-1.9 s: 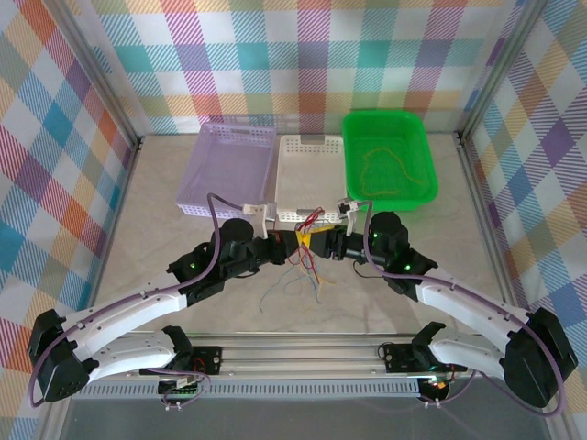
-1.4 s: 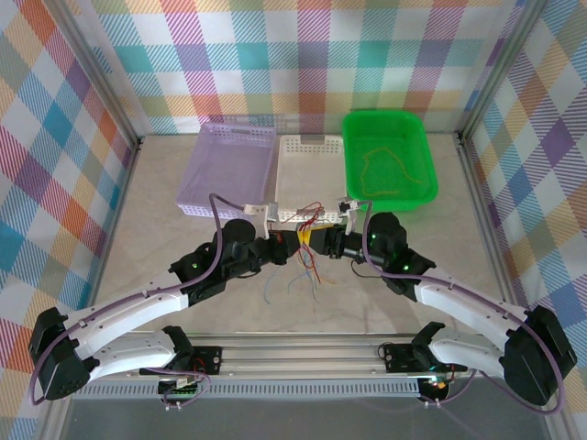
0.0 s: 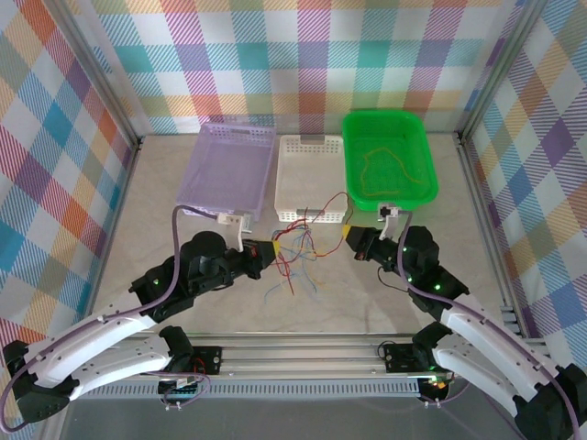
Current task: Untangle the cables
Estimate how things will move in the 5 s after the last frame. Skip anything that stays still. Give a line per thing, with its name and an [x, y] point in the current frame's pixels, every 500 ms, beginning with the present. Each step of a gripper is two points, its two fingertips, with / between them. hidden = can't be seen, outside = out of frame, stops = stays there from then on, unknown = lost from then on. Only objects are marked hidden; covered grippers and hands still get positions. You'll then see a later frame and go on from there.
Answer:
red cable: [327, 225] [335, 222] [344, 219] [335, 207] [292, 180] [249, 167] [234, 179] [238, 189] stops
red cable: [288, 245] [265, 241] [242, 237] [228, 234] [225, 232] [223, 231] [223, 232] [225, 233] [225, 233] [226, 234] [232, 239]
red cable: [287, 253] [266, 254] [245, 256] [232, 256] [231, 255] [230, 254] [231, 254] [231, 255] [232, 255] [232, 256] [237, 259]
blue cable: [288, 261] [276, 261] [263, 261] [255, 261] stops
blue cable: [304, 259] [278, 264] [253, 268] [238, 270] [237, 269] [236, 268] [236, 268] [236, 269] [236, 269] [237, 270] [240, 274]
yellow cable: [305, 265] [299, 260] [293, 255] stops
robot's left gripper: [277, 244]/[277, 244] [244, 243]/[244, 243] [232, 243]/[232, 243] [225, 242]/[225, 242] [224, 242]/[224, 242] [221, 242]/[221, 242] [221, 242]/[221, 242] [224, 243]/[224, 243] [224, 243]/[224, 243] [225, 244]/[225, 244] [229, 247]/[229, 247]
robot's right gripper: [345, 227]/[345, 227] [372, 234]/[372, 234] [377, 226]/[377, 226] [353, 203]/[353, 203] [307, 166]/[307, 166] [261, 149]/[261, 149] [244, 164]/[244, 164] [248, 175]/[248, 175] [245, 172]/[249, 173] [242, 168]/[256, 171] [262, 163]/[280, 162]

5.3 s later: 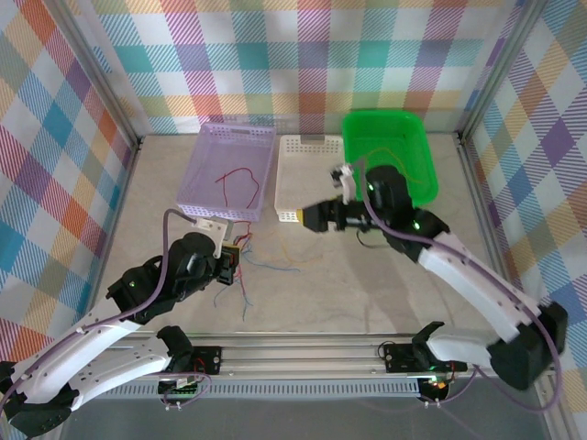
red cable: [238, 243] [278, 245] [302, 241] [302, 243] [300, 245] [296, 247] [294, 253] [294, 254] [291, 252] [285, 251] [282, 253]
red cable: [241, 262] [284, 255] [306, 251] [306, 252] [309, 251] [305, 254] [297, 262] [296, 265] [293, 263] [287, 263] [284, 267]
blue cable: [254, 268] [293, 270] [306, 267] [302, 266] [307, 265] [308, 266] [301, 270] [301, 270] [298, 270] [292, 272] [291, 274]
blue cable: [244, 280] [293, 277] [313, 277] [312, 278] [313, 277] [313, 276] [308, 280] [309, 280] [308, 278] [305, 274] [306, 272]
yellow cable: [290, 252] [296, 257] [300, 262] [299, 263] [296, 263] [293, 263] [293, 264] [293, 265] [293, 266] [292, 269] [295, 278]
robot's left gripper: [236, 248]/[236, 248] [277, 239]/[277, 239] [302, 239]/[302, 239] [297, 238]/[301, 238] [268, 258]/[284, 257] [264, 274]/[278, 272] [258, 270]/[270, 268] [266, 270]/[278, 267] [275, 266]/[275, 266] [250, 262]/[250, 262] [238, 259]/[238, 259]
robot's right gripper: [298, 214]/[313, 208] [312, 268]/[321, 258] [297, 267]/[308, 259] [304, 260]/[304, 260] [309, 258]/[309, 258] [308, 256]/[308, 256] [308, 267]/[308, 267] [308, 268]/[308, 268] [305, 266]/[305, 266] [312, 252]/[312, 252] [320, 253]/[323, 254]

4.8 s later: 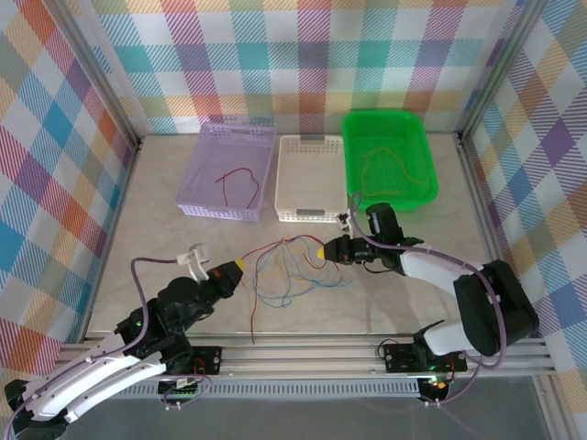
red cable: [283, 254] [281, 252] [290, 241] [291, 236] [294, 234] [276, 225] [258, 215] [256, 223] [241, 223] [219, 226] [216, 230]
red cable: [282, 269] [288, 262] [297, 250] [298, 246] [302, 243] [305, 245] [308, 247] [315, 241] [338, 255] [349, 261] [349, 264]
blue cable: [288, 274] [294, 275] [302, 270] [299, 267] [302, 264] [292, 250] [283, 236] [296, 236] [307, 233] [282, 231] [293, 234]
blue cable: [305, 271] [308, 273] [315, 274] [313, 271] [316, 270] [305, 258] [293, 247] [311, 241] [313, 246] [297, 241] [302, 243]
yellow cable: [293, 273] [296, 284] [297, 288] [297, 288] [299, 284] [303, 276] [306, 268] [322, 240] [330, 240] [314, 243] [314, 245]
robot's left gripper: [242, 262]/[242, 262] [243, 257]/[243, 257] [262, 240]/[262, 240] [268, 235]/[268, 235] [272, 236]/[272, 236] [254, 233]/[254, 233] [213, 223]/[213, 223] [202, 227]/[202, 227] [187, 230]/[187, 230] [164, 230]/[164, 230] [149, 236]/[149, 236]
robot's right gripper: [319, 253]/[319, 253] [323, 243]/[330, 242] [303, 267]/[310, 261] [284, 261]/[296, 255] [275, 246]/[288, 241] [289, 243]/[289, 243] [314, 257]/[314, 257] [346, 243]/[346, 243] [371, 250]/[371, 250] [381, 258]/[381, 258] [395, 261]/[395, 261]

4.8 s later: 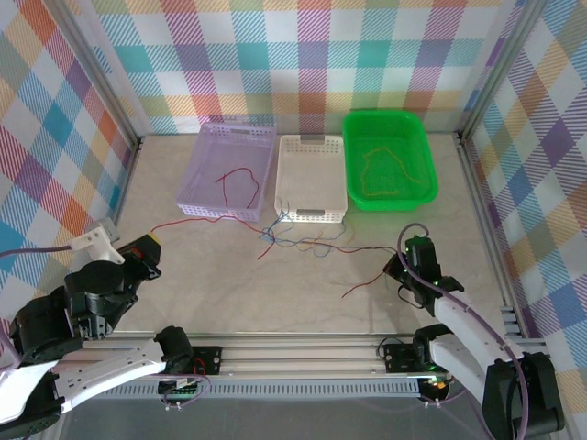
red cable: [216, 230] [218, 231] [238, 231] [254, 232] [256, 232] [251, 240] [254, 262] [268, 274] [273, 265] [278, 267] [275, 279]
red cable: [354, 262] [342, 266] [335, 270] [333, 271] [333, 271] [333, 272] [338, 276] [339, 280] [330, 275] stops
blue cable: [296, 232] [287, 236] [284, 241] [290, 244] [293, 243] [293, 243] [297, 245] [302, 247] [301, 245] [304, 245] [307, 247]
blue cable: [305, 241] [299, 247] [299, 252] [301, 254] [301, 254] [300, 254] [302, 255] [307, 255] stops
yellow cable: [320, 241] [306, 250] [298, 254] [293, 254] [291, 254] [291, 255] [295, 258] [301, 257] stops
robot's left gripper: [154, 234]/[154, 234] [159, 240]/[159, 240] [206, 235]/[206, 235] [226, 233]/[226, 233] [226, 233]/[226, 233] [214, 234]/[214, 234] [180, 236]/[180, 236] [181, 234]/[181, 234] [243, 252]/[257, 252] [258, 270]/[274, 273] [260, 273]/[277, 279]
robot's right gripper: [393, 261]/[393, 261] [384, 259]/[385, 260] [350, 232]/[361, 235] [286, 257]/[299, 253] [277, 252]/[290, 248] [285, 252]/[285, 252] [295, 260]/[295, 260] [314, 261]/[314, 261] [319, 251]/[319, 251] [319, 249]/[319, 249] [316, 255]/[316, 255]

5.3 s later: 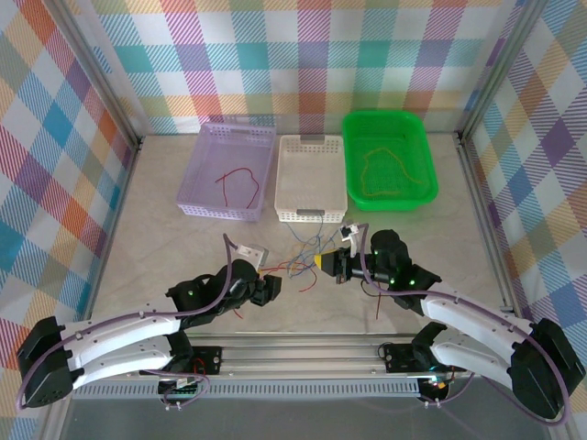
red cable: [275, 280] [278, 287] [276, 289] [276, 288] [281, 278] [307, 244] [327, 244] [325, 254] [318, 268] [313, 266] [307, 258]
red cable: [331, 273] [332, 273] [332, 273] [332, 273] [332, 273] [332, 271] [332, 274] [332, 275] [333, 276] [329, 288] [325, 305]
blue cable: [307, 247] [305, 258] [306, 262] [306, 262] [306, 260] [303, 251] [302, 253] [306, 258] [312, 264] [304, 284] [296, 306]
blue cable: [309, 254] [309, 273] [309, 283] [312, 293] [305, 293] [305, 277] [321, 267] [325, 271] [325, 278] [323, 302] [321, 331]
yellow cable: [303, 257] [303, 266] [302, 273] [301, 273] [301, 266] [308, 247] [313, 257] [312, 265] [309, 272] [303, 291] [298, 312]
robot's left gripper: [260, 272]/[277, 278] [260, 280]/[278, 287] [257, 276]/[275, 281] [254, 274]/[271, 278] [250, 277]/[267, 281] [257, 274]/[274, 277] [254, 268]/[271, 271] [268, 250]/[287, 253] [300, 250]/[315, 256] [307, 255]/[308, 256] [291, 236]/[291, 236]
robot's right gripper: [316, 258]/[316, 258] [317, 261]/[323, 258] [321, 296]/[329, 294] [309, 289]/[316, 289] [316, 269]/[316, 269] [341, 238]/[341, 238] [354, 230]/[354, 230] [350, 245]/[350, 245] [332, 254]/[332, 254] [327, 255]/[327, 255] [330, 273]/[338, 262]

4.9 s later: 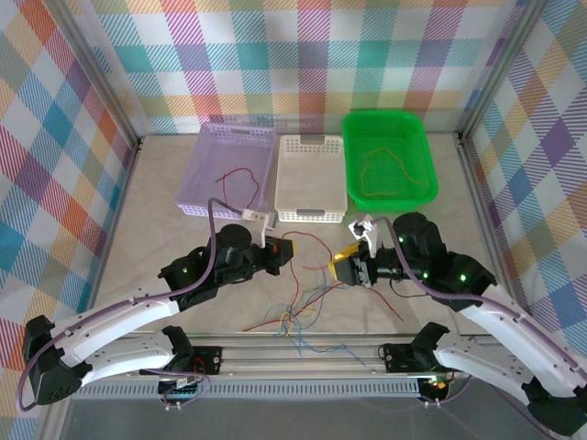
red cable: [306, 264] [311, 235] [314, 226] [290, 209] [267, 191] [247, 175] [243, 167] [239, 164] [234, 169] [229, 174] [227, 175]
red cable: [325, 304] [325, 307] [325, 307] [335, 300] [346, 292] [353, 287] [349, 292] stops
blue cable: [295, 309] [299, 295] [301, 285] [317, 269] [332, 254] [343, 243] [333, 250] [328, 254] [328, 254] [328, 254] [331, 247]
blue cable: [321, 333] [320, 324] [317, 302] [330, 293] [344, 284] [354, 277] [352, 284] stops
yellow cable: [297, 314] [299, 302] [303, 293] [317, 283] [332, 272] [343, 264] [337, 271] [334, 275] stops
robot's left gripper: [294, 242]/[294, 242] [293, 214]/[293, 214] [297, 202]/[297, 202] [274, 192]/[274, 192] [247, 185]/[247, 185] [218, 157]/[218, 157] [211, 150]/[211, 150] [213, 141]/[213, 141] [214, 154]/[218, 153] [209, 156]/[225, 153] [236, 199]/[255, 195]
robot's right gripper: [329, 265]/[335, 258] [316, 301]/[322, 289] [295, 292]/[301, 284] [314, 272]/[314, 271] [339, 257]/[339, 256] [356, 237]/[356, 237] [343, 248]/[343, 248] [333, 256]/[334, 255] [333, 257]/[333, 257] [334, 254]/[335, 253] [339, 230]/[340, 229]

